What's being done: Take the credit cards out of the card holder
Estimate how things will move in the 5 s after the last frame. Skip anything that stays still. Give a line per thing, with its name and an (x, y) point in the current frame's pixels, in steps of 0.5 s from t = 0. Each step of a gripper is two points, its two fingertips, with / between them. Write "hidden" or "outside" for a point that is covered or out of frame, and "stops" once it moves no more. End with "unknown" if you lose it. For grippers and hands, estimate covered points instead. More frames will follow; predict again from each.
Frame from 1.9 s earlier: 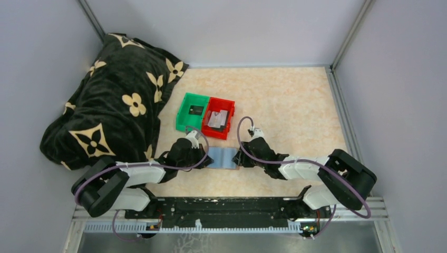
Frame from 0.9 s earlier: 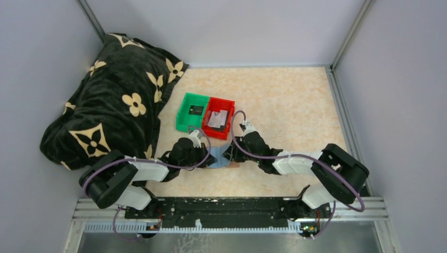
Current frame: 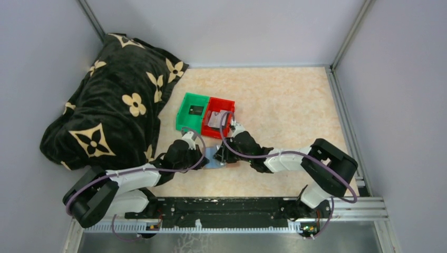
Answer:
brown card holder with blue sleeves: (221, 157) (222, 157) (222, 157) (223, 156) (223, 156) (224, 156) (224, 156) (224, 157) (227, 159) (231, 162) (234, 161)
silver credit card: hidden (216, 159) (214, 158) (216, 158) (218, 157) (218, 156) (219, 156) (220, 155) (223, 156) (225, 157) (228, 157)
robot's left gripper: (209, 161)/(209, 161) (207, 162)/(207, 162) (206, 159)/(206, 159) (208, 161)/(208, 161) (210, 161)/(210, 161) (212, 160)/(212, 160) (212, 159)/(212, 159) (213, 158)/(213, 158) (217, 154)/(217, 154) (220, 154)/(220, 154) (222, 156)/(222, 156)
robot's right gripper: (214, 156)/(217, 156) (213, 159)/(220, 158) (219, 159)/(221, 158) (222, 157)/(225, 156) (221, 158)/(225, 158) (221, 158)/(225, 158) (220, 160)/(223, 160) (221, 159)/(223, 160) (221, 160)/(224, 160) (221, 161)/(224, 161) (227, 156)/(230, 156)

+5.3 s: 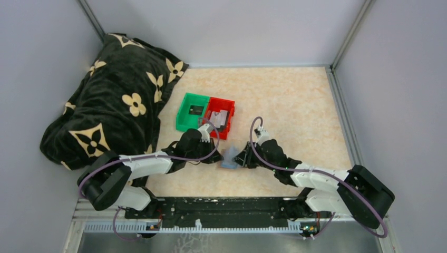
robot's left gripper: (223, 158)/(223, 158) (225, 162)/(225, 162) (225, 159)/(226, 159) stops

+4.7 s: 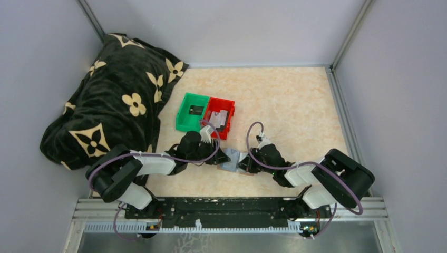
brown card holder with blue sleeves: (237, 162) (238, 162) (242, 163) (245, 164) stops
silver credit card: (231, 160) (233, 159) (238, 159) (240, 159) (241, 160) (241, 160) (241, 160) (243, 161) (245, 161) (248, 161) (253, 165)
robot's left gripper: (226, 159)/(230, 159) (230, 160)/(230, 160) (237, 159)/(237, 159) (238, 158)/(238, 158) (238, 160)/(238, 160) (238, 159)/(238, 159) (238, 159)/(238, 159) (240, 162)/(241, 162) (245, 163)/(246, 164) (249, 166)/(251, 167) (252, 169)/(254, 170)
robot's right gripper: (237, 165)/(237, 165) (238, 165)/(238, 165) (248, 157)/(248, 157) (256, 170)/(256, 170) (258, 179)/(258, 179) (254, 178)/(260, 179) (256, 177)/(258, 178) (258, 176)/(258, 176) (258, 176)/(258, 176) (258, 175)/(259, 175) (261, 171)/(261, 171)

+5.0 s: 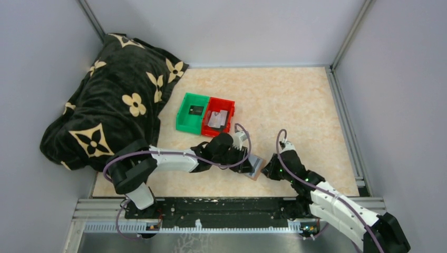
robot's left gripper: (251, 168)/(254, 170) (236, 154)/(236, 154) (235, 154)/(235, 154) (233, 156)/(233, 156) (230, 159)/(230, 159) (238, 151)/(238, 151) (237, 157)/(237, 157) stops
robot's right gripper: (262, 170)/(262, 170) (259, 155)/(259, 156) (250, 177)/(250, 177) (254, 178)/(254, 178) (258, 168)/(258, 168) (255, 164)/(258, 164) (255, 160)/(259, 160) stops

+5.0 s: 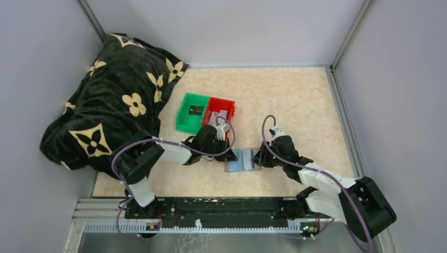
silver credit card: (251, 159) (251, 159) (251, 159) (250, 159) (249, 159) (244, 158) (241, 159) stops
robot's left gripper: (237, 159)/(237, 159) (237, 159)/(237, 159) (238, 159)/(238, 159) (238, 160)/(238, 160) (238, 159)/(238, 159) (238, 160)/(238, 160) (230, 158)/(230, 158) (225, 159)/(225, 159) (227, 159)/(227, 159) (232, 160)/(232, 160) (233, 160)/(233, 160)
robot's right gripper: (253, 159)/(256, 159) (253, 159)/(257, 160) (253, 160)/(256, 161) (253, 161)/(256, 161) (251, 158)/(254, 158) (238, 160)/(242, 160) (235, 159)/(240, 159) (232, 159)/(243, 159) (237, 160)/(245, 159) (240, 161)/(247, 161) (240, 162)/(243, 162)

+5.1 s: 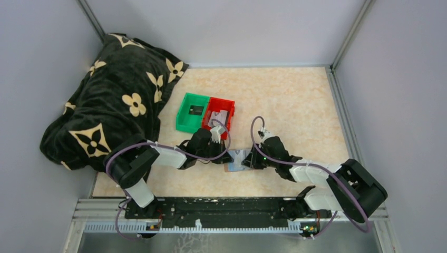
silver credit card: (240, 158) (244, 155) (244, 137) (221, 103) (216, 110) (217, 117) stops
robot's left gripper: (233, 160)/(233, 160) (231, 160)/(232, 161) (219, 145)/(225, 147) (194, 139)/(206, 139) (186, 141)/(199, 140) (185, 143)/(197, 141) (185, 145)/(197, 144) (185, 146)/(197, 144) (186, 146)/(198, 145) (209, 148)/(218, 148) (233, 155)/(240, 156)
robot's right gripper: (242, 162)/(244, 162) (247, 159)/(247, 159) (248, 141)/(248, 141) (222, 107)/(222, 107) (217, 109)/(217, 109) (213, 115)/(213, 115) (213, 119)/(213, 119) (215, 119)/(215, 119) (215, 115)/(220, 116) (253, 128)/(253, 128) (263, 155)/(263, 155)

